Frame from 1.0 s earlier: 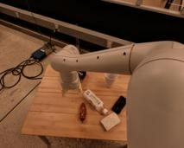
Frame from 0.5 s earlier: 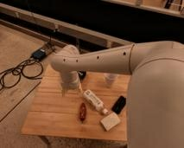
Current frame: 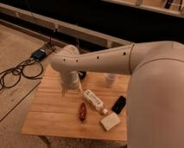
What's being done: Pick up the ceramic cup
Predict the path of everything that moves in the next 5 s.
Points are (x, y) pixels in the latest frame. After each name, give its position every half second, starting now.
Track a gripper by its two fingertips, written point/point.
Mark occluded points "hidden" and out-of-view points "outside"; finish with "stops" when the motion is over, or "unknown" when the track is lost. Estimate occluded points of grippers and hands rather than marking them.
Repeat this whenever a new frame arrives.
translucent cup: (110, 78) (110, 78) (110, 78) (110, 78) (110, 78) (110, 78) (110, 78) (110, 78) (110, 79) (109, 78) (107, 75)
robot's right gripper: (64, 97)/(82, 95) (64, 97)/(82, 95) (64, 97)/(82, 95) (67, 96)/(85, 94) (80, 87)/(95, 83) (89, 77)/(103, 72) (96, 74)/(110, 70) (99, 77)/(113, 75) (100, 80)/(109, 79) (103, 79)/(104, 79) (101, 76)/(102, 75)

